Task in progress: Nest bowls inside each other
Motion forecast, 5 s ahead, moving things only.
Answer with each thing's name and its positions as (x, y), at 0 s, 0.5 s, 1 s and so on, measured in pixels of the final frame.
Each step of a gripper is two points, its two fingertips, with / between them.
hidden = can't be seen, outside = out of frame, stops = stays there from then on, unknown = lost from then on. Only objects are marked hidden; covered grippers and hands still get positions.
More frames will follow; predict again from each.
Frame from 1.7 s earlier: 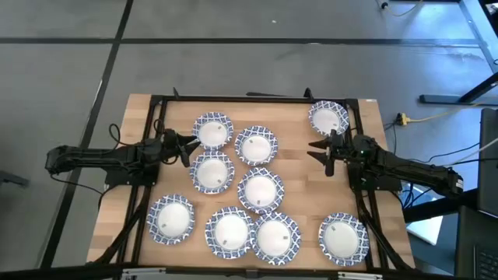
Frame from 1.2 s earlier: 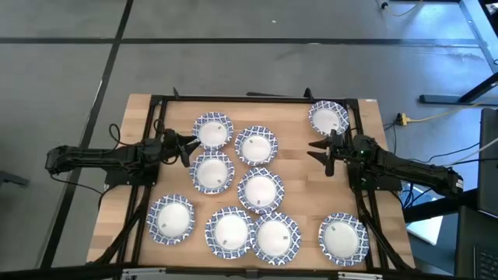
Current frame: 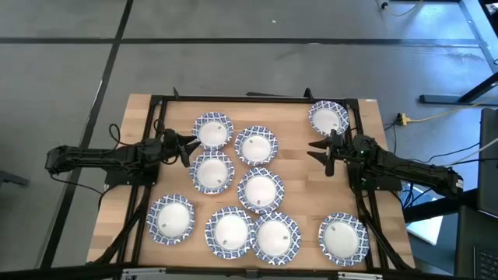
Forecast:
blue patterned paper bowl: (328, 118) (328, 118) (328, 118) (328, 118) (328, 118) (328, 118) (328, 118) (328, 119) (328, 119) (323, 120) (298, 123)
robot's right gripper: (307, 152)/(309, 145) (307, 151)/(309, 143) (310, 139)/(313, 132) (320, 135)/(324, 128) (320, 137)/(326, 130) (321, 132)/(329, 127) (316, 132)/(323, 127) (313, 135)/(319, 129) (313, 132)/(315, 130) (314, 130)/(315, 129) (298, 124)/(298, 124)

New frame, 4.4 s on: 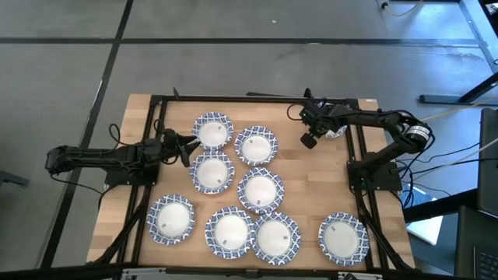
blue patterned paper bowl: (328, 120) (303, 122) (279, 124) (268, 136) (261, 144) stops
robot's right gripper: (315, 131)/(315, 131) (302, 124)/(302, 124) (275, 137)/(276, 137) (263, 150)/(264, 150) (263, 157)/(264, 156) (261, 156)/(262, 151) (257, 160)/(258, 150) (273, 174)/(275, 165) (272, 183)/(276, 174) (278, 185)/(284, 177) (276, 186)/(279, 183)

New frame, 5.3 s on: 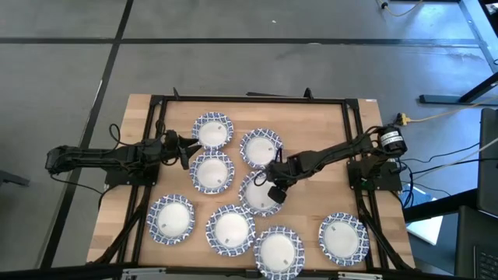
blue patterned paper bowl: (261, 193) (261, 190) (259, 158) (260, 148) (261, 138) (261, 141) (261, 143) stops
robot's right gripper: (277, 185)/(277, 185) (273, 174)/(273, 174) (272, 144)/(272, 144) (273, 134)/(273, 134) (274, 125)/(274, 125) (274, 129)/(274, 129) (276, 133)/(276, 132) (274, 135)/(277, 129) (279, 150)/(281, 142) (286, 182)/(285, 172) (292, 213)/(292, 203)

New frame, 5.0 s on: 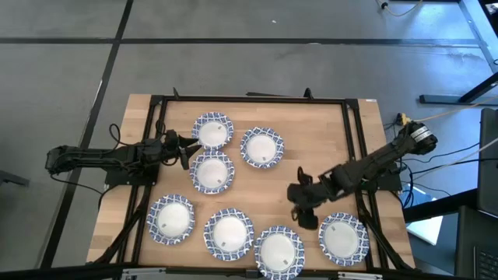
blue patterned paper bowl: (279, 253) (279, 253) (279, 253) (281, 253) (282, 252) (273, 230) (263, 179) (261, 138) (262, 143) (262, 146) (262, 148)
robot's right gripper: (292, 213)/(292, 203) (294, 233)/(294, 223) (291, 237)/(292, 228) (292, 237)/(293, 229) (293, 235)/(293, 234) (285, 216)/(285, 216) (272, 165)/(272, 165) (277, 130)/(277, 130) (278, 135)/(278, 134) (276, 137)/(278, 134) (278, 144)/(282, 134)

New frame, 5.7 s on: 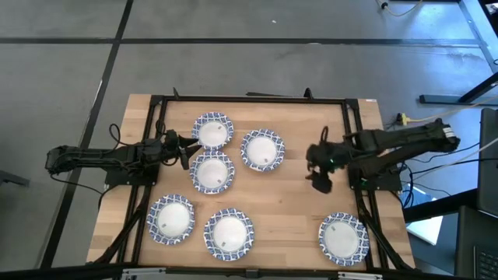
blue patterned paper bowl: (343, 239) (343, 239) (343, 239) (343, 239) (343, 239) (342, 240) (324, 233) (281, 185) (261, 155) (260, 149) (261, 151)
robot's right gripper: (307, 179)/(308, 168) (342, 208)/(339, 196) (347, 223)/(342, 211) (344, 221)/(341, 209) (340, 221)/(339, 209) (338, 219)/(338, 214) (326, 213)/(326, 213) (290, 179)/(290, 179) (274, 138)/(275, 138) (273, 137)/(273, 137) (271, 140)/(274, 137)

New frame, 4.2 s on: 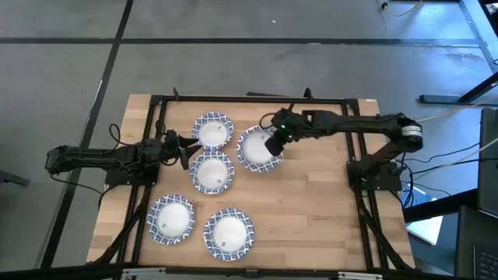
blue patterned paper bowl: (212, 131) (212, 131) (212, 131) (212, 131) (212, 131) (212, 131) (212, 131) (212, 130) (215, 129) (223, 130) (239, 134)
robot's left gripper: (199, 141)/(202, 146) (199, 141)/(202, 146) (199, 141)/(202, 146) (200, 142)/(202, 149) (197, 136)/(200, 143) (215, 140)/(218, 147) (223, 139)/(226, 145) (221, 140)/(224, 146) (222, 144)/(222, 145) (222, 136)/(222, 136) (235, 139)/(235, 139)
robot's right gripper: (273, 136)/(273, 136) (273, 139)/(273, 139) (271, 138)/(276, 133) (267, 129)/(272, 122) (265, 122)/(271, 116) (262, 122)/(268, 115) (263, 123)/(269, 116) (264, 123)/(269, 116) (264, 123)/(269, 116) (265, 124)/(271, 117) (275, 122)/(281, 116)

